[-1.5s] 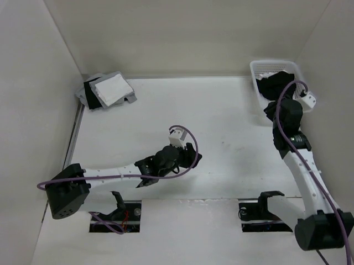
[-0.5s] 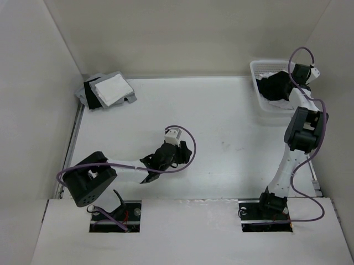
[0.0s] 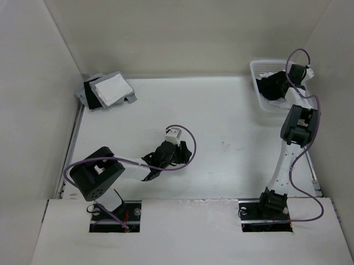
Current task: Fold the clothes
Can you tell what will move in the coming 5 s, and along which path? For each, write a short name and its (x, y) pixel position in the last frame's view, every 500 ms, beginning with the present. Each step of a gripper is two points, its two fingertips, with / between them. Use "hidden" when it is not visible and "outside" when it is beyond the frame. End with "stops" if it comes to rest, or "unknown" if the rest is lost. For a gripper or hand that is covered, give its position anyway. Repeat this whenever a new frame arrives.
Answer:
black tank top: (274, 86) (235, 109) (195, 132) (174, 127) (176, 128) (177, 126) (178, 126) (178, 127) (178, 130) (179, 143) (177, 132)
robot's left gripper: (184, 151)/(191, 153) (184, 143)/(191, 144) (149, 125)/(156, 122) (139, 137)/(146, 133) (137, 148)/(145, 144) (139, 144)/(144, 139) (144, 144)/(146, 143) (147, 146)/(148, 145) (149, 147)/(151, 146) (149, 121)/(150, 120) (101, 77)/(101, 77)
robot's right gripper: (281, 83)/(281, 83) (283, 70)/(283, 70) (220, 110)/(220, 110) (205, 114)/(208, 116) (186, 159)/(188, 159) (181, 149)/(182, 149) (200, 141)/(203, 142) (176, 151)/(182, 152) (176, 146)/(177, 146) (187, 129)/(187, 129) (248, 91)/(248, 91)

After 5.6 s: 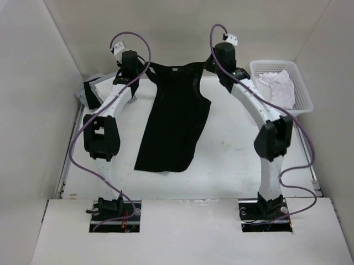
black tank top: (175, 119) (175, 121) (175, 124) (175, 125) (175, 126) (174, 128) (174, 128) (175, 128) (180, 133) stops
robot's left gripper: (135, 66)/(139, 63) (146, 127)/(149, 125) (151, 142)/(155, 140) (145, 143)/(149, 140) (143, 147)/(146, 145) (130, 151)/(134, 148) (131, 157)/(136, 153) (136, 157)/(137, 156) (134, 156)/(136, 154) (132, 164)/(137, 160) (131, 164)/(135, 160)
robot's right gripper: (207, 61)/(208, 61) (205, 116)/(205, 116) (197, 147)/(199, 148) (195, 146)/(195, 146) (199, 176)/(201, 177) (205, 155)/(210, 157) (192, 156)/(196, 157) (205, 155)/(205, 155) (225, 171)/(228, 173) (218, 167)/(222, 169) (218, 169)/(222, 171)

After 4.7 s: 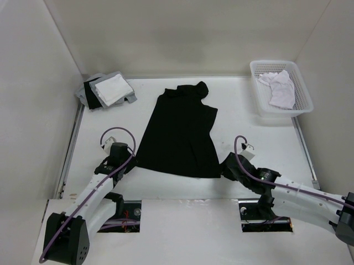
black tank top: (180, 134) (180, 134) (180, 134) (180, 134) (181, 133) (180, 119) (177, 123) (179, 107) (188, 82) (187, 125) (188, 124)
robot's left gripper: (131, 164)/(136, 160) (131, 163)/(135, 160) (130, 163)/(135, 159) (134, 162)/(135, 162) (137, 157)/(138, 156) (96, 91)/(97, 91) (85, 54)/(86, 53) (121, 44)/(122, 43) (125, 68)/(126, 67) (137, 152)/(138, 151) (138, 137)/(139, 136)
robot's right gripper: (217, 167)/(221, 169) (218, 170)/(222, 172) (217, 173)/(222, 175) (218, 173)/(222, 175) (219, 173)/(219, 173) (264, 98)/(264, 98) (269, 56)/(269, 56) (236, 34)/(236, 34) (247, 84)/(247, 84) (220, 177)/(220, 177) (226, 149)/(226, 149)

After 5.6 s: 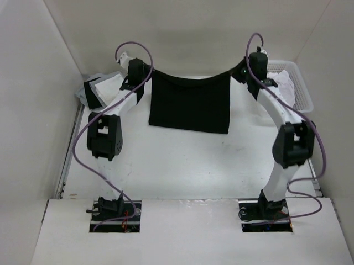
black tank top: (190, 103) (190, 104) (190, 104) (190, 104) (186, 106) (177, 110) (177, 110) (177, 110) (178, 128) (174, 153) (178, 143)
robot's left gripper: (150, 70)/(152, 67) (142, 120)/(146, 116) (149, 124)/(152, 120) (151, 122)/(152, 120) (142, 128)/(142, 127) (137, 132)/(137, 131) (137, 132)/(137, 131) (137, 131)/(138, 130) (118, 105)/(119, 104) (121, 111)/(122, 110) (139, 108)/(140, 107)
robot's right gripper: (230, 72)/(230, 72) (223, 114)/(223, 114) (226, 130)/(229, 133) (224, 128)/(227, 131) (220, 127)/(224, 131) (214, 132)/(216, 134) (217, 134)/(220, 137) (216, 133)/(216, 133) (234, 122)/(234, 122) (231, 121)/(231, 121) (222, 107)/(222, 107)

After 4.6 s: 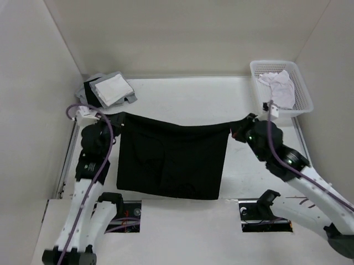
black tank top: (173, 158) (179, 138) (180, 140) (180, 145) (180, 148) (182, 148) (201, 148) (197, 150) (194, 150) stops
robot's left gripper: (123, 113)/(124, 112) (139, 106)/(140, 105) (135, 120)/(136, 119) (131, 136)/(132, 135) (133, 142)/(134, 139) (149, 137)/(152, 134) (168, 138)/(170, 137) (155, 132)/(157, 130) (153, 137)/(156, 135) (182, 150)/(184, 149) (176, 155)/(179, 154)
robot's right gripper: (230, 121)/(230, 121) (222, 105)/(222, 105) (227, 125)/(227, 125) (222, 159)/(222, 159) (224, 158)/(229, 161) (219, 154)/(219, 154) (235, 133)/(235, 133) (189, 138)/(189, 138) (183, 144)/(183, 144) (184, 142)/(184, 142) (177, 131)/(177, 131)

